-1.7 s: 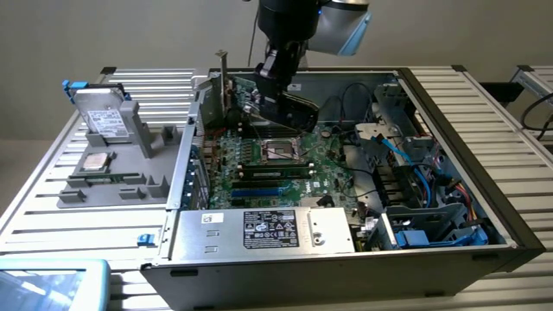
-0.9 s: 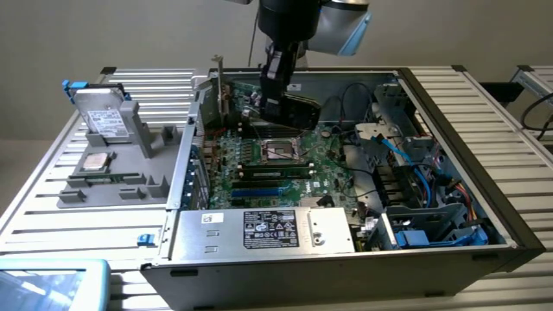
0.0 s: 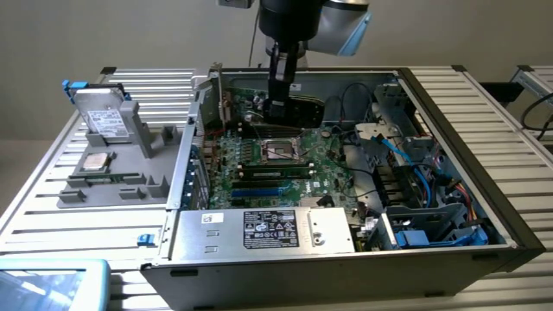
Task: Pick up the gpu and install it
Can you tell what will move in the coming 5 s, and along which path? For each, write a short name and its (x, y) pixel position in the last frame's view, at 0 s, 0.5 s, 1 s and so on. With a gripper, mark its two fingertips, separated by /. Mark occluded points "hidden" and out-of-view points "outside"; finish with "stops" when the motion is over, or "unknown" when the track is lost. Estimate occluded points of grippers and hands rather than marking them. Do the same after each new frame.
graphics card with black cooler: (271, 108) (273, 110) (274, 112) (275, 114) (276, 115) (276, 116) (276, 118) (276, 119) (276, 120) (275, 122) (273, 124)
gripper: (278, 106)/(276, 113) (280, 107)/(279, 114) (281, 108)/(281, 115) (282, 110)/(283, 117) (282, 110)/(283, 117) (282, 112)/(283, 118) (282, 113)/(283, 120) (282, 115)/(283, 122) (282, 116)/(283, 123) stops

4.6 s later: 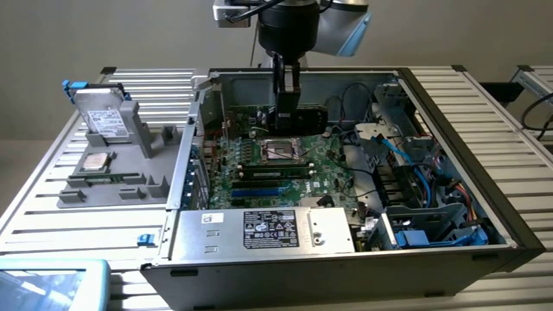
graphics card with black cooler: (275, 122) (273, 125) (270, 128) (268, 133) (266, 139) (265, 146) (265, 153) (265, 159) (265, 162) stops
gripper: (282, 118)/(282, 125) (280, 120)/(281, 126) (276, 123)/(277, 130) (273, 128)/(273, 135) (273, 134)/(273, 141) (272, 140)/(273, 147) (272, 147)/(273, 154) (272, 152)/(273, 160) (272, 157)/(272, 165) stops

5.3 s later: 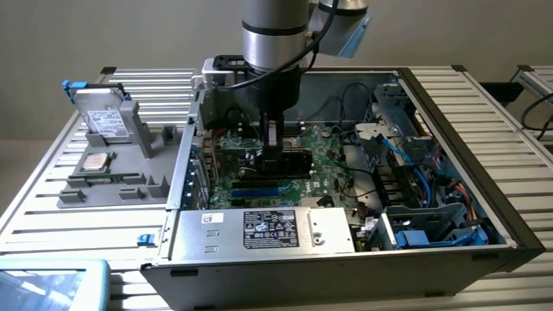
graphics card with black cooler: (262, 164) (262, 167) (262, 169) (261, 172) (260, 175) (258, 176) (256, 177) (254, 178) stops
gripper: (269, 159)/(270, 166) (269, 160)/(269, 167) (269, 164)/(269, 171) (268, 167)/(268, 175) (267, 169)/(267, 177) (265, 171)/(266, 179) (264, 172)/(264, 180) (262, 173)/(262, 181) stops

